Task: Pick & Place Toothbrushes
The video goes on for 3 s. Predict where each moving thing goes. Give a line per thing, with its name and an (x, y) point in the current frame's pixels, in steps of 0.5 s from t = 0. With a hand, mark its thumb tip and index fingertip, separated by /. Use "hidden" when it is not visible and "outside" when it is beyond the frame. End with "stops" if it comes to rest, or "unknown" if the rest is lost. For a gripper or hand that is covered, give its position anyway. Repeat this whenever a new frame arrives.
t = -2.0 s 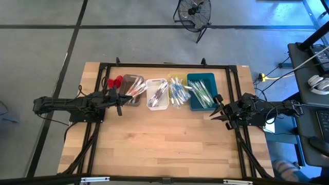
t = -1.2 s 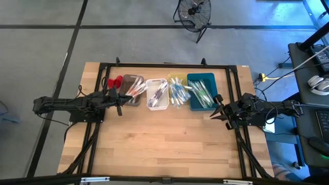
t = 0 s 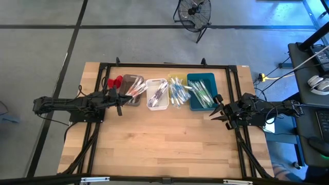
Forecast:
human hand: outside (328, 156)/(324, 147) (321, 155)/(317, 146) (323, 154)/(318, 147) stops

